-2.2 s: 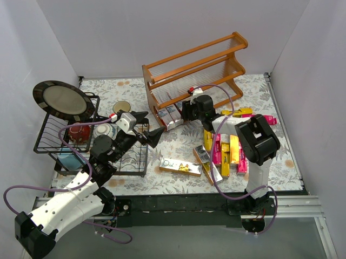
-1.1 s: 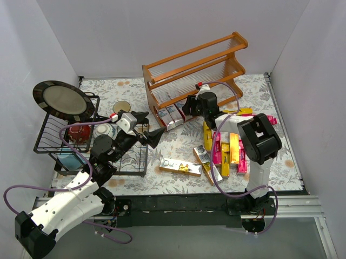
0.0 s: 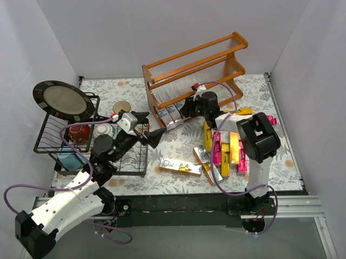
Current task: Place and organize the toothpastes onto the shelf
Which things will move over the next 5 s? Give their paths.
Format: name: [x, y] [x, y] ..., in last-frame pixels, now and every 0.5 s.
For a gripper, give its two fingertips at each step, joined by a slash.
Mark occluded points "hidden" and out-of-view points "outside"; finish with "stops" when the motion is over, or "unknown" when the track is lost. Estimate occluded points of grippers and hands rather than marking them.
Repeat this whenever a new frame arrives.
silver and gold toothpaste box: [181, 167] [181, 167] [181, 167] [181, 167] [180, 167] [178, 167] [179, 159] [179, 118] [177, 95] [171, 92] [166, 94]
robot's left gripper: [149, 112]/[166, 126] [149, 112]/[166, 126] [148, 111]/[165, 125] [146, 111]/[164, 123] [146, 111]/[164, 123] [146, 111]/[164, 123] [146, 111]/[164, 122] [132, 106]/[153, 115] stops
robot's right gripper: [180, 110]/[187, 108] [182, 111]/[192, 107] [194, 132]/[205, 127] [188, 164]/[198, 152] [186, 182]/[193, 168] [185, 183]/[193, 172] [188, 179]/[195, 172] [186, 138]/[195, 132] [184, 114]/[193, 110] [169, 100]/[177, 95] [162, 104]/[171, 99]

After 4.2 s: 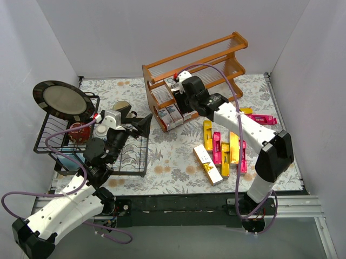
silver and gold toothpaste box: [174, 91] [169, 92] [165, 94] [161, 96] stops
silver and gold toothpaste box: [208, 165] [208, 165] [208, 165] [208, 165] [208, 165] [208, 165] [208, 165] [204, 165] [196, 166] [195, 160] [200, 133]
robot's left gripper: [131, 105]/[151, 113] [132, 106]/[152, 113] [134, 106]/[154, 114] [134, 106]/[154, 115] [135, 107]/[155, 115] [135, 107]/[155, 116] [137, 108]/[156, 117] stops
robot's right gripper: [179, 107]/[188, 102] [166, 102]/[174, 98] [159, 104]/[170, 99] [157, 105]/[168, 100] [165, 106]/[179, 98] [195, 142]/[211, 136] [203, 170]/[219, 165] [200, 183]/[215, 177] [191, 183]/[202, 178] [196, 180]/[205, 176] [201, 149]/[211, 146]

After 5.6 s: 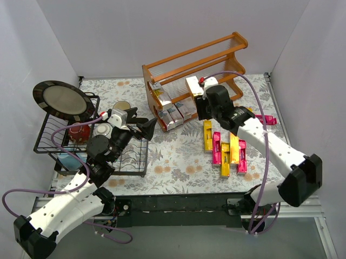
silver and gold toothpaste box: [196, 91] [180, 87] [175, 90] [174, 91] [174, 91] [173, 92] stops
robot's right gripper: [197, 111]/[207, 107] [178, 96]/[187, 91] [173, 100]/[184, 95] [174, 95]/[186, 90] [179, 88]/[189, 87] [172, 90]/[180, 89] [169, 91]/[175, 91] [170, 90]/[175, 90] [170, 89]/[175, 89] [169, 89]/[174, 89] [168, 89]/[179, 88]

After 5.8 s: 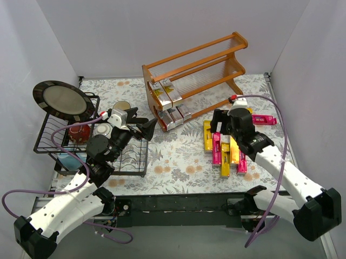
silver and gold toothpaste box: [234, 146] [234, 146] [234, 146] [233, 145] [225, 132] [213, 104] [201, 91] [194, 86] [189, 85] [186, 86] [185, 87]
robot's right gripper: [212, 122]/[230, 122] [227, 148]/[242, 150] [229, 155]/[239, 156] [229, 154]/[238, 155] [224, 142]/[232, 143] [214, 115]/[221, 115] [203, 96]/[208, 97] [199, 94]/[203, 95] [193, 88]/[196, 91] [186, 89]/[189, 92] [186, 89]/[192, 92]

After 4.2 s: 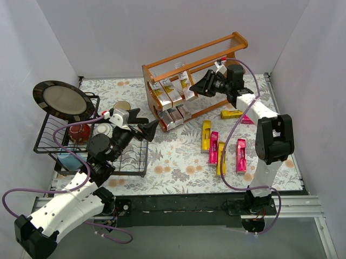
silver and gold toothpaste box: [187, 85] [186, 86] [185, 87] [185, 87] [183, 87] [181, 87] stops
robot's right gripper: [190, 88]/[193, 90] [185, 89]/[190, 92] [188, 87]/[195, 90] [190, 85]/[195, 87] [185, 86]/[188, 87] [182, 85]/[185, 86] [180, 86]/[185, 87] [185, 82]/[194, 83] [204, 105]/[219, 105] [210, 150]/[226, 150] [211, 173]/[227, 174]

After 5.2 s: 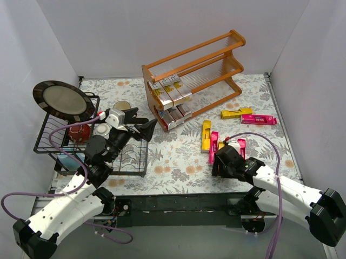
yellow toothpaste box: [221, 159] [222, 151] [222, 123] [222, 91] [221, 72] [224, 67] [228, 65] [231, 63] stops
robot's left gripper: [138, 108]/[157, 118] [134, 106]/[154, 116] [141, 93]/[161, 102] [138, 98]/[158, 107] [132, 98]/[153, 106] [136, 99]/[156, 108] stops
robot's right gripper: [212, 172]/[225, 173] [221, 171]/[227, 172] [219, 137]/[226, 137] [221, 97]/[227, 96] [223, 82]/[228, 81] [227, 71]/[233, 69] [229, 69]/[237, 66] [234, 67]/[243, 64] [232, 68]/[246, 64] [232, 73]/[249, 72] [243, 91]/[257, 93]

